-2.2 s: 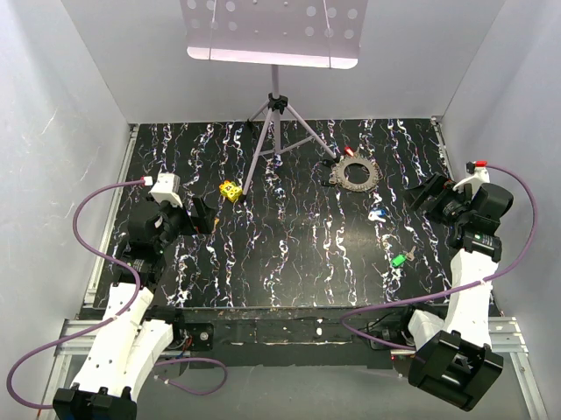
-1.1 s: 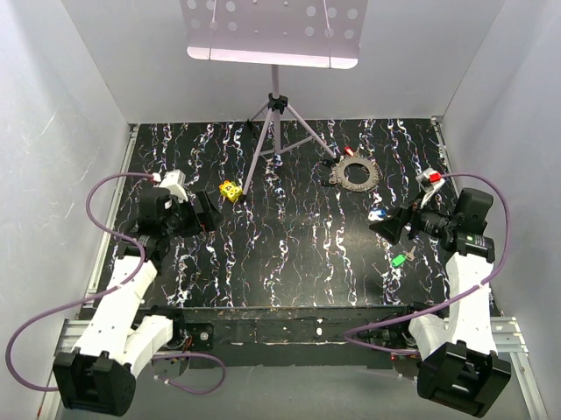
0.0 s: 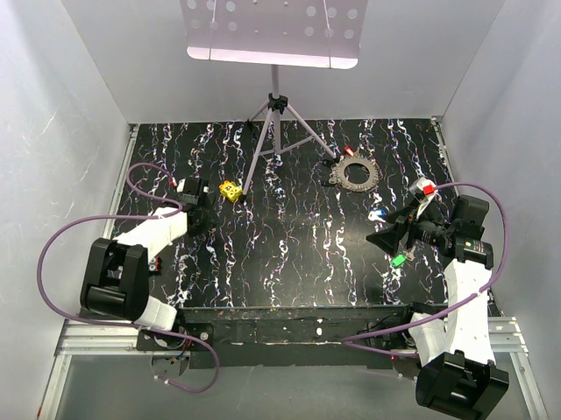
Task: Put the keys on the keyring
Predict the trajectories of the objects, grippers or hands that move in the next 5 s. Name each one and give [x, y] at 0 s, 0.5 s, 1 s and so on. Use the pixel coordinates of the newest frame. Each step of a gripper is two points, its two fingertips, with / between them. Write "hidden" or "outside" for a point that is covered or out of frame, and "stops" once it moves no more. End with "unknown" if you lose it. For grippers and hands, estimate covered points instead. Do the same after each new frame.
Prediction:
key with yellow tag: hidden hidden [215, 219] [219, 219] [248, 227] [299, 257] [323, 269] [328, 274] stops
robot's left gripper: [201, 231]/[213, 225] [202, 231]/[210, 228] [204, 230]/[207, 228] [203, 226]/[205, 225] [247, 227]/[248, 228] [303, 258]/[303, 260] [322, 267]/[323, 269] [325, 270]/[325, 272] stops
robot's right gripper: [367, 235]/[382, 217] [367, 235]/[382, 217] [366, 236]/[381, 218] [366, 236]/[381, 218] [364, 239]/[378, 220] [353, 263]/[352, 237] [342, 279]/[337, 257] [339, 277]/[336, 264] [337, 279]/[334, 269] stops

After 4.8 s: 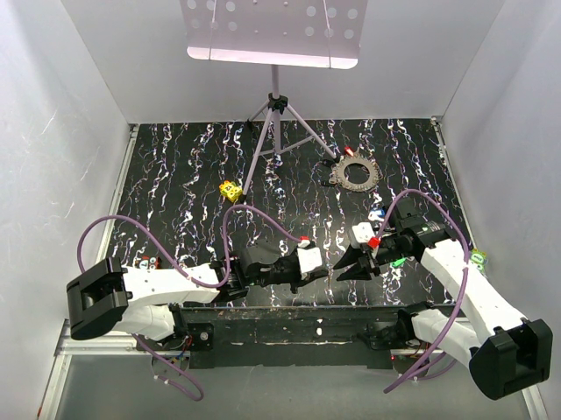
key with yellow tag: [330, 276] [330, 278] [331, 281] [331, 282] [327, 258] [339, 266] [332, 271] [329, 272] stops
robot's left gripper: [328, 273]/[328, 275] [329, 273]/[329, 275] [330, 274]/[330, 276] [302, 258]/[312, 282] [299, 260]/[307, 281] [306, 256]/[310, 267] [313, 270]/[315, 279] [321, 266]/[323, 276] [324, 263]/[326, 271] [325, 266]/[326, 271] [326, 268]/[327, 270]
robot's right gripper: [335, 278]/[332, 269] [334, 279]/[332, 272] [331, 275]/[331, 275] [332, 279]/[332, 279] [329, 252]/[329, 252] [341, 264]/[341, 264] [334, 266]/[334, 266] [330, 267]/[330, 267] stops

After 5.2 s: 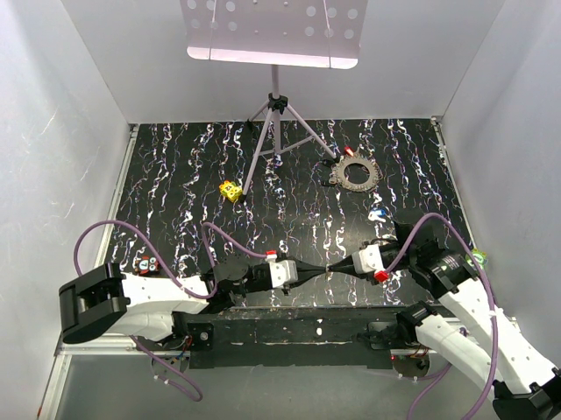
key with yellow tag: [327, 274] [325, 271] [323, 271] [322, 272] [321, 272] [321, 272] [320, 272] [320, 272] [320, 272] [319, 269] [337, 254]
robot's left gripper: [326, 269]/[326, 271] [321, 266]/[321, 268] [320, 266]/[320, 267] [319, 266]/[320, 268] [319, 267]/[320, 268] [319, 267]/[320, 269] [319, 267]/[320, 268] [319, 266]/[319, 268] [315, 259]/[317, 265] [295, 257]/[302, 274] [289, 250]/[298, 266]
robot's right gripper: [327, 269]/[327, 268] [328, 271]/[326, 265] [326, 272]/[324, 266] [324, 271]/[322, 265] [323, 268]/[321, 262] [320, 269]/[319, 266] [320, 268]/[320, 267] [320, 267]/[320, 267] [320, 267]/[320, 267] [319, 262]/[319, 262] [330, 241]/[330, 241]

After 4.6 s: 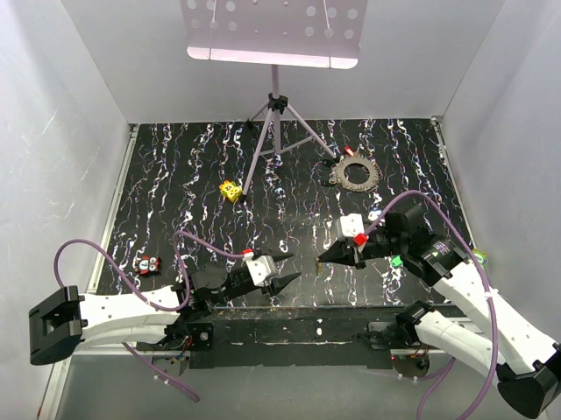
key with yellow tag: [317, 267] [343, 250] [381, 273] [378, 274] [374, 262] [371, 252] stops
robot's left gripper: [293, 255]/[301, 271] [285, 250]/[294, 265] [277, 256]/[284, 269] [276, 262]/[283, 274] [276, 262]/[284, 274] [276, 262]/[284, 274] [276, 262]/[284, 274] [276, 262]/[283, 273] [273, 259]/[284, 276] [256, 248]/[279, 263] [257, 252]/[284, 266]
robot's right gripper: [317, 259]/[317, 259] [343, 240]/[343, 240] [380, 267]/[380, 267] [376, 265]/[376, 265] [371, 249]/[371, 249] [369, 242]/[369, 242] [368, 242]/[369, 242] [367, 240]/[370, 238] [369, 234]/[373, 232] [377, 187]/[382, 186] [375, 173]/[380, 174]

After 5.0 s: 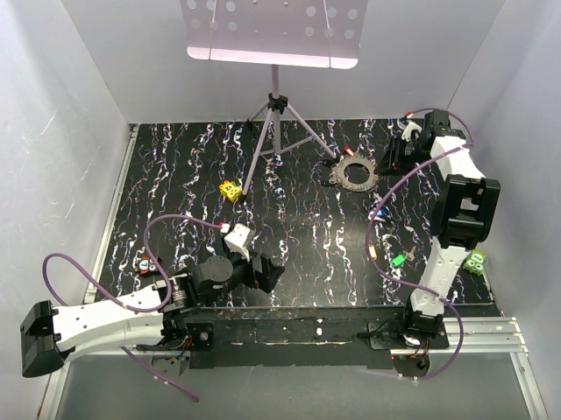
robot's right gripper: [375, 172]/[380, 174] [376, 179]/[381, 182] [377, 181]/[382, 184] [376, 188]/[379, 190] [377, 186]/[379, 187] [376, 182]/[378, 183] stops

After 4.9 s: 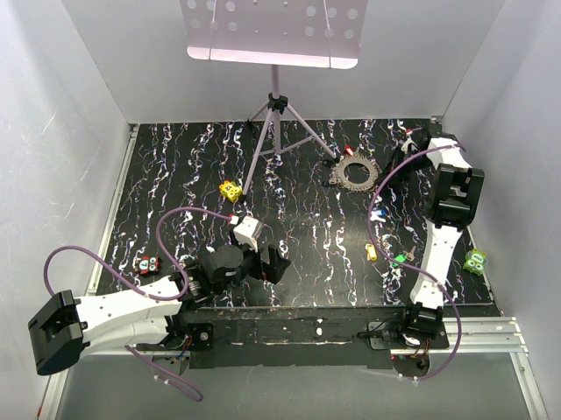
large metal keyring disc: [356, 173] [367, 173] [380, 180] [343, 198] [324, 206] stops
robot's left gripper: [262, 248]/[289, 259] [262, 245]/[288, 257] [261, 243]/[286, 254] [256, 243]/[279, 255] [250, 246]/[274, 258] [264, 242]/[289, 248] [295, 224]/[311, 223] [298, 220]/[307, 221] [299, 221]/[304, 221] [299, 221]/[304, 221] [304, 220]/[306, 220]
robot's right gripper: [377, 183]/[377, 183] [392, 165]/[392, 165] [387, 158]/[387, 158] [359, 166]/[359, 166] [338, 188]/[338, 188] [334, 209]/[340, 202] [347, 197]/[352, 192] stops

